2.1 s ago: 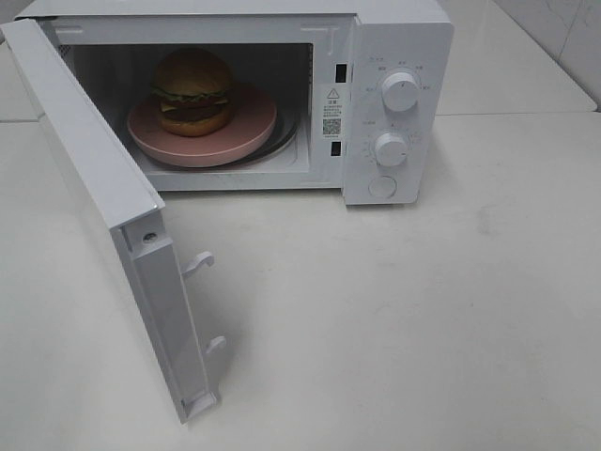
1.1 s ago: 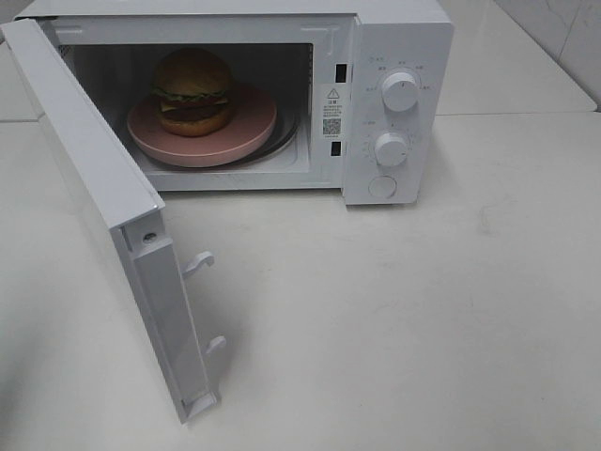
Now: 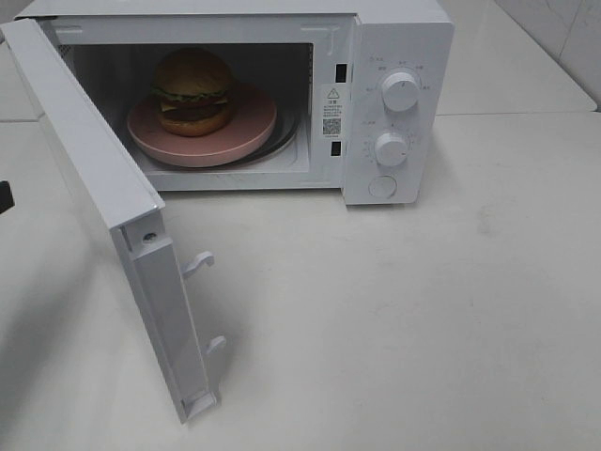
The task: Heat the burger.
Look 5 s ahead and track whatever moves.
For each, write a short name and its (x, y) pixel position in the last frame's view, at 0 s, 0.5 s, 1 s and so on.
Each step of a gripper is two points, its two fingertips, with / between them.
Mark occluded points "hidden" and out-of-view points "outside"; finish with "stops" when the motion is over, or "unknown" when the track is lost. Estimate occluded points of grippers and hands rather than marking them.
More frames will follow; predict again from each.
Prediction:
white microwave door: (107, 203) (137, 177) (193, 120) (194, 117) stops
left gripper: (7, 185)/(12, 202) (94, 151)/(98, 163) (180, 133)/(184, 145) (232, 113)/(235, 123) (283, 92)/(286, 101) (282, 97)/(286, 105) (257, 151)/(263, 159) (211, 235)/(220, 244) (55, 255)/(70, 243) outside outside

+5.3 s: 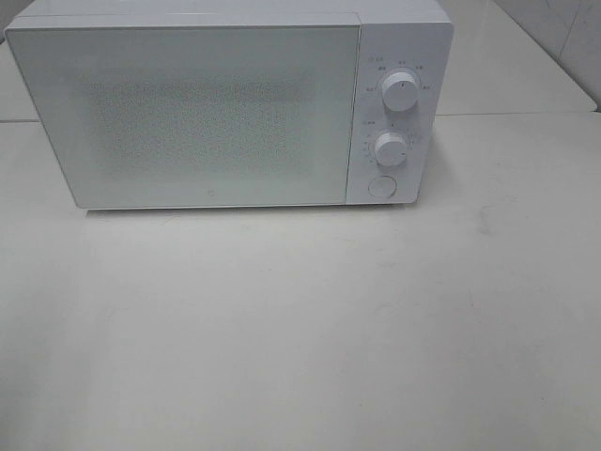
right gripper: outside outside outside outside outside outside outside outside (554, 59)/(599, 54) (516, 92)/(594, 83) (468, 132)/(556, 125)

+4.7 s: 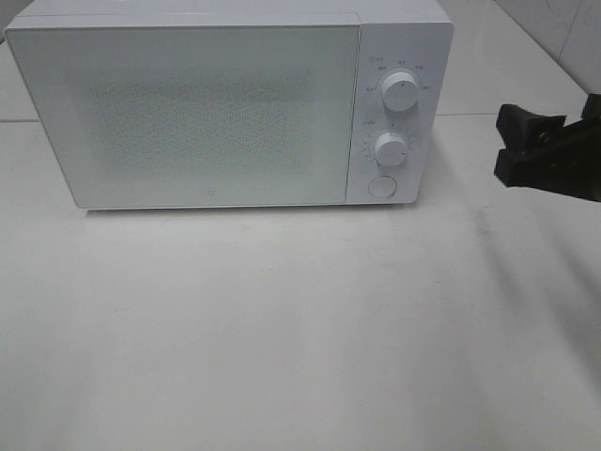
right gripper: (503, 110)/(592, 99) (445, 147)/(532, 143) (414, 148)/(498, 145) (383, 150)/(465, 148) (359, 150)/(438, 149) (358, 145)/(432, 145) (358, 140)/(427, 142) (358, 142)/(425, 145) (358, 146)/(425, 148) (359, 145)/(424, 148) (367, 144)/(416, 148)

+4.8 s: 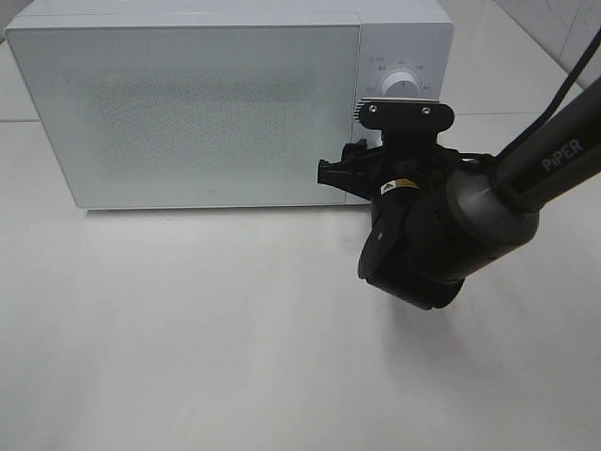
right gripper: (362, 144)/(423, 148) (375, 144)/(407, 148) (375, 143)/(407, 151) (375, 143)/(407, 152) (376, 141)/(405, 154) (378, 139)/(403, 157) (381, 137)/(401, 160) (386, 134)/(396, 163) (389, 133)/(392, 164) (392, 133)/(389, 164) (394, 133)/(387, 164)

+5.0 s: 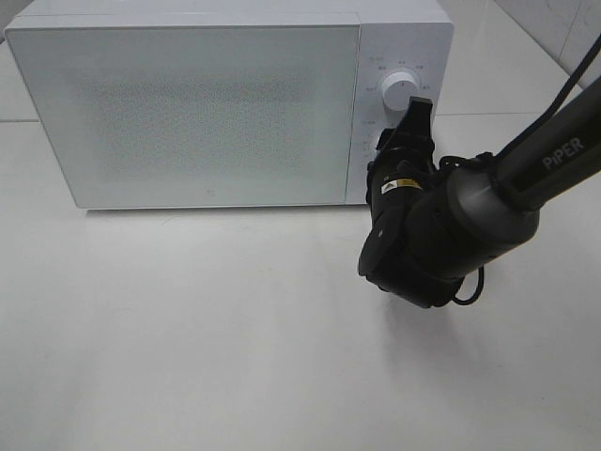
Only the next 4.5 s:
right gripper: (394, 133)/(387, 164) (404, 132)/(395, 181) (386, 164)/(399, 181) (363, 202)/(401, 178) (340, 241)/(404, 176) (423, 240)/(498, 156) (472, 240)/(554, 144) outside outside outside

